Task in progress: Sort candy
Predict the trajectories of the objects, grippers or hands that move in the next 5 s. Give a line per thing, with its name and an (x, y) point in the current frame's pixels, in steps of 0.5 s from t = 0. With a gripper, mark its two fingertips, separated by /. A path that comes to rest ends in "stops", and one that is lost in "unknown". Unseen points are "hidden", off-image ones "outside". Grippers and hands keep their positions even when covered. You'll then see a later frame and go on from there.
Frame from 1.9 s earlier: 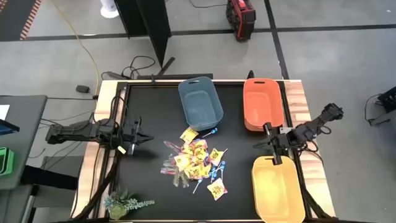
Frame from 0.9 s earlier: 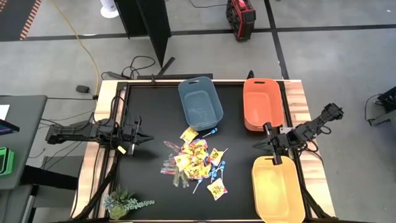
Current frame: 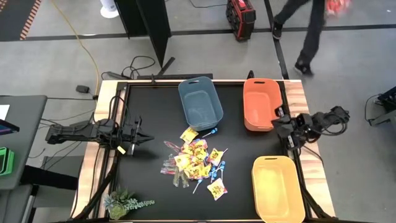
yellow and pink candy packet: (215, 157) (215, 157) (215, 157) (215, 157) (215, 157) hidden hidden (218, 140) (226, 135) (242, 154) (270, 173)
robot's left gripper: (154, 139)/(154, 139) (154, 138)/(154, 139) (153, 135)/(153, 136) (154, 127)/(154, 128) (154, 125)/(154, 129) (154, 125)/(154, 130) (152, 122)/(153, 127) stops
robot's right gripper: (271, 124)/(270, 122) (241, 115)/(241, 114) (216, 132)/(216, 131) (217, 155)/(216, 152) (220, 164)/(216, 155) (218, 159)/(217, 158) (216, 153)/(216, 153) (228, 142)/(228, 142) (222, 130)/(222, 130) (248, 159)/(248, 159) (276, 177)/(276, 176)

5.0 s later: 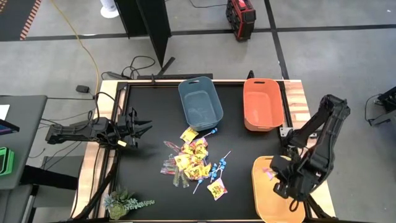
yellow and pink candy packet: (270, 173) hidden (280, 188) (280, 188) (280, 188) (280, 188) (280, 188) hidden hidden (280, 188) (280, 188)
yellow and pink candy packet: (217, 189) (217, 189) (217, 189) hidden hidden (216, 185) (226, 175) hidden (260, 196) stops
robot's right gripper: (276, 177)/(276, 176) (266, 184)/(272, 173) (223, 189)/(224, 176) (218, 197)/(219, 184) (218, 189)/(218, 188) (217, 189)/(217, 188) (230, 178)/(230, 178) (265, 180)/(265, 180) (268, 188)/(274, 179) (247, 176)/(250, 163) (230, 158)/(229, 146)

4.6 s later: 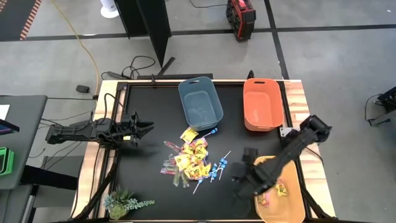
robot's right gripper: (240, 173)/(242, 160) (229, 158)/(228, 147) (230, 158)/(228, 153) (227, 157)/(226, 151) (226, 157)/(224, 152) (225, 157)/(223, 152) (225, 156)/(222, 152) (225, 158)/(223, 154) (225, 157)/(224, 157) (218, 153)/(218, 153) (207, 142)/(207, 142)

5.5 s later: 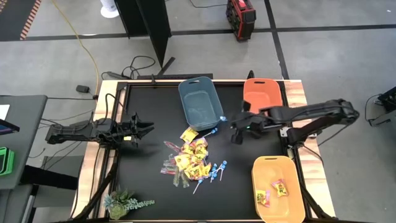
blue lollipop: (225, 120) (246, 109) (262, 100) hidden hidden hidden (262, 107) stops
blue plastic bin: (200, 103) (200, 103) (200, 103) (200, 103) (200, 103) (200, 103) (200, 103) (200, 102) (198, 97) (196, 93) (192, 92)
robot's right gripper: (227, 122)/(227, 122) (246, 114)/(246, 114) (267, 106)/(267, 106) (266, 109)/(267, 109) (256, 114)/(260, 111) (227, 129)/(229, 120) (217, 142)/(218, 133) (211, 140)/(211, 130) (214, 140)/(212, 131) (214, 140)/(213, 134) (216, 144)/(215, 142)

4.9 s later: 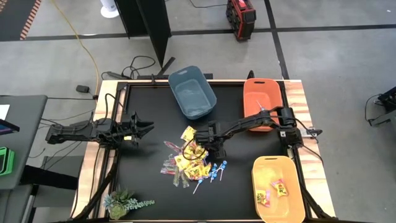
robot's right gripper: (216, 143)/(215, 141) (217, 145)/(217, 141) (218, 146)/(218, 146) (221, 145)/(221, 145) (212, 135)/(212, 135) (246, 107)/(246, 107) (257, 103)/(261, 100) (235, 117)/(241, 109) (228, 165)/(227, 155) (223, 176)/(222, 166) (225, 174)/(225, 167)

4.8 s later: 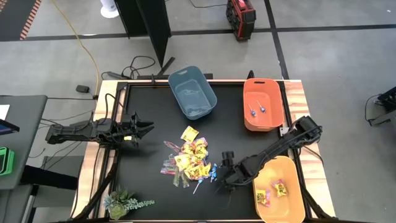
blue lollipop: hidden hidden (219, 164) (223, 146) (238, 120) (253, 110) hidden hidden hidden (260, 116) (260, 116)
robot's right gripper: (224, 176)/(222, 167) (226, 173)/(226, 170) (228, 167)/(228, 165) (223, 146)/(223, 144) (245, 117)/(246, 116) (260, 112)/(263, 111) (252, 113)/(262, 108) (225, 136)/(229, 126) (226, 164)/(227, 152) (214, 170)/(212, 160) (209, 171)/(207, 163)

